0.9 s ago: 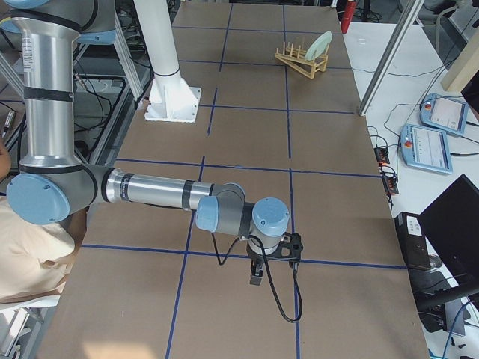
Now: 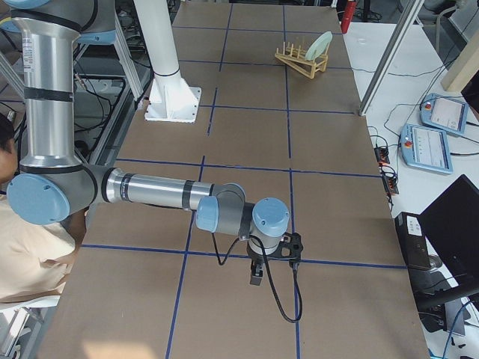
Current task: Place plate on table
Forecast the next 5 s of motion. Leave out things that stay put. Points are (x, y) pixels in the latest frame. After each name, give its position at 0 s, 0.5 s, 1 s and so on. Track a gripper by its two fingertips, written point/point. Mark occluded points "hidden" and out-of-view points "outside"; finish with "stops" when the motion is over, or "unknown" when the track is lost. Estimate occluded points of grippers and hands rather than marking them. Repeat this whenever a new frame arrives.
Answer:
pale green plate: (318, 46) (318, 46) (318, 46) (318, 46) (318, 46) (318, 46) (319, 43) (320, 32) (321, 22) (303, 34) (275, 57)
right gripper: outside outside outside outside outside (322, 34)/(332, 30) (324, 30)/(332, 27) (326, 19)/(332, 16) (329, 7)/(333, 6) (312, 24)/(315, 24) (285, 56)/(288, 56)

